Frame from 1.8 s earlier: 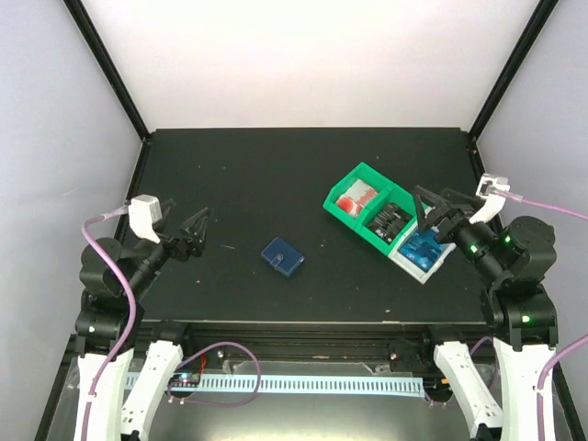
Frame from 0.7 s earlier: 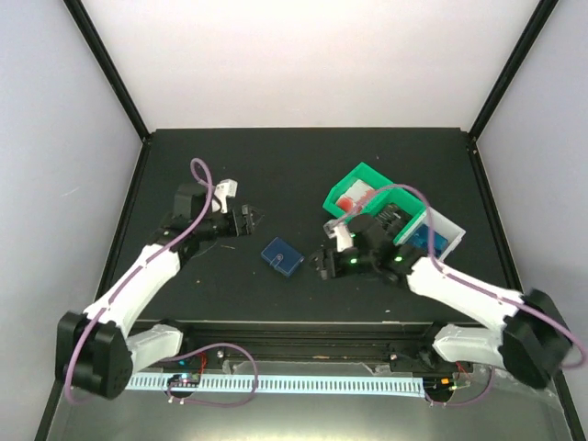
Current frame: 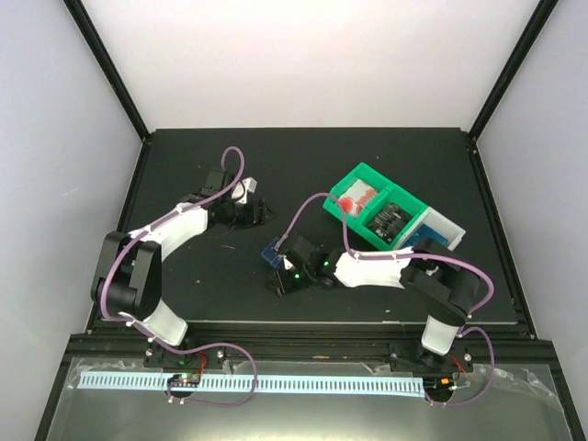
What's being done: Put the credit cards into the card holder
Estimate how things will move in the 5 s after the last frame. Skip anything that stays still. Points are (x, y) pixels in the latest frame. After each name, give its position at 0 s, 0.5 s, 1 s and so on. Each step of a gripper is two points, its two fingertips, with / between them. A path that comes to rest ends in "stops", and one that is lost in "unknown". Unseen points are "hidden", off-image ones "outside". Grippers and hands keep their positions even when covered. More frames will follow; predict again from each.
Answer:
left gripper: (273, 211)/(276, 216) (275, 212)/(278, 217) (278, 217)/(280, 222) (275, 233)/(274, 239) (268, 253)/(266, 260) (273, 261)/(271, 266) (270, 262)/(268, 267) (271, 261)/(269, 266) stops
right gripper: (268, 288)/(267, 282) (288, 271)/(287, 261) (301, 260)/(300, 248) (299, 262)/(298, 253) (293, 263)/(293, 255) (286, 265)/(282, 250) (275, 272)/(271, 261) (282, 271)/(278, 264) (291, 271)/(287, 263) (290, 268)/(288, 259) (289, 267)/(287, 257)

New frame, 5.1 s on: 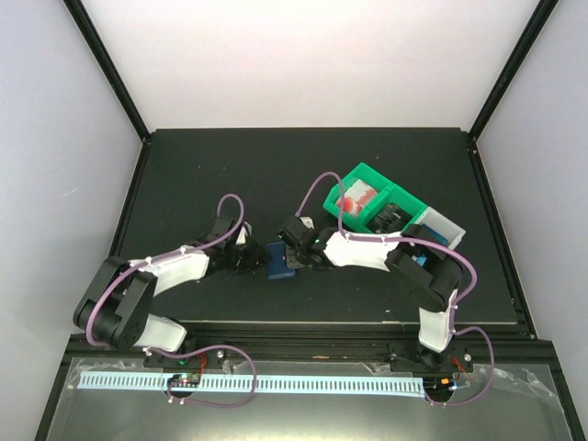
blue card holder: (280, 261) (279, 258) (277, 259) (273, 260) (270, 260) (272, 262) (271, 266) (267, 267) (261, 267) (255, 268) (252, 269)
left gripper: (272, 256)/(271, 262) (275, 249)/(275, 257) (277, 251)/(276, 258) (274, 253)/(273, 259) (266, 256)/(265, 262) (263, 259)/(262, 265) (263, 264)/(262, 269) (260, 265)/(258, 271) (248, 262)/(247, 268) (236, 257)/(236, 264) (231, 259)/(230, 266)
right gripper: (288, 267)/(287, 257) (284, 259)/(282, 250) (286, 260)/(284, 251) (287, 261)/(285, 252) (289, 260)/(287, 252) (292, 257)/(289, 252) (280, 262)/(277, 256) (267, 271)/(265, 264) (258, 277)/(255, 270) (246, 275)/(242, 268) (244, 279)/(239, 273)

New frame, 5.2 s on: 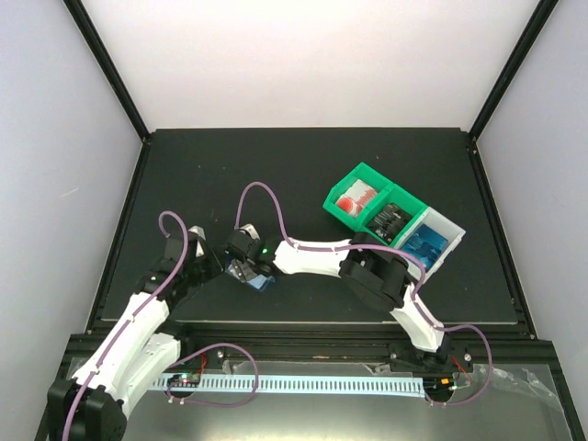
blue card holder: (251, 269) (251, 268) (253, 271) (259, 271) (265, 271) stops
left gripper: (229, 260)/(228, 266) (231, 265)/(230, 271) (236, 261)/(235, 266) (241, 256)/(239, 262) (245, 263)/(243, 268) (248, 269)/(247, 273) (250, 276)/(248, 280) (253, 274)/(251, 279) (257, 270)/(255, 274) (260, 267)/(259, 271) (260, 266)/(260, 270)
right gripper: (243, 281)/(238, 275) (242, 281)/(237, 275) (249, 284)/(243, 277) (259, 282)/(251, 273) (259, 273)/(254, 264) (267, 282)/(262, 272) (259, 285)/(255, 277) (260, 286)/(256, 278) (273, 272)/(269, 264) (331, 229)/(326, 219) (366, 221)/(361, 213)

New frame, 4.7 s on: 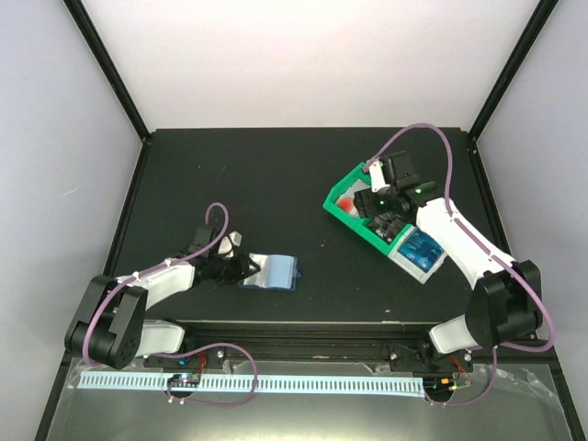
right gripper: (362, 217)/(357, 208) (369, 225)/(364, 217) (378, 226)/(372, 217) (387, 222)/(381, 213) (386, 226)/(379, 218) (372, 219)/(365, 212) (373, 221)/(366, 214) (370, 221)/(363, 214) (365, 224)/(360, 219) stops

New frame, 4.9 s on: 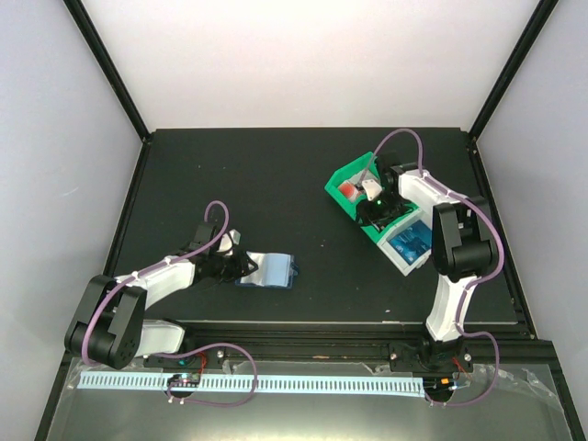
black credit card: (386, 213) (386, 213) (386, 213) (386, 213) (386, 213) (384, 214) (379, 215) (375, 215) (350, 216) (296, 239) (261, 256)
right gripper: (363, 226)/(357, 220) (364, 224)/(358, 220) (365, 222)/(359, 218) (366, 222)/(360, 218) (366, 223)/(360, 219) (367, 223)/(362, 218) (370, 220)/(365, 216) (374, 220)/(370, 215) (352, 220)/(349, 214) (300, 240)/(299, 235) (269, 254)/(268, 251)

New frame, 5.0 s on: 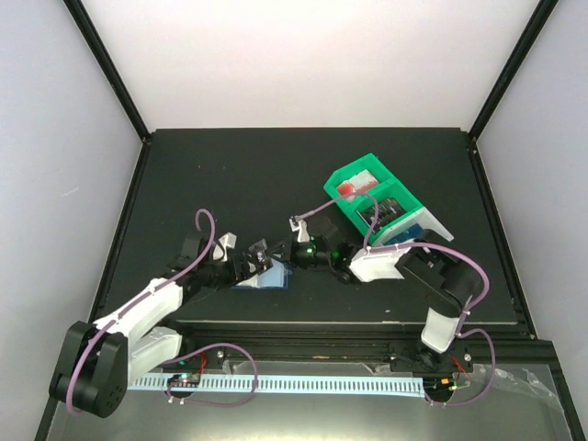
black credit card: (260, 256) (256, 260) (255, 259) (251, 265) (251, 267) (253, 269) stops
left gripper: (258, 256)/(264, 268) (258, 261)/(261, 267) (255, 262)/(256, 266) (252, 267)/(253, 271) (254, 269)/(254, 273) (256, 271)/(256, 274) (257, 270)/(257, 274) (256, 271)/(256, 275) (257, 271)/(257, 275) (261, 270)/(261, 274) (265, 271)/(264, 275)
right gripper: (268, 255)/(267, 251) (268, 261)/(266, 252) (268, 259)/(268, 250) (270, 270)/(268, 262) (269, 276)/(266, 269) stops

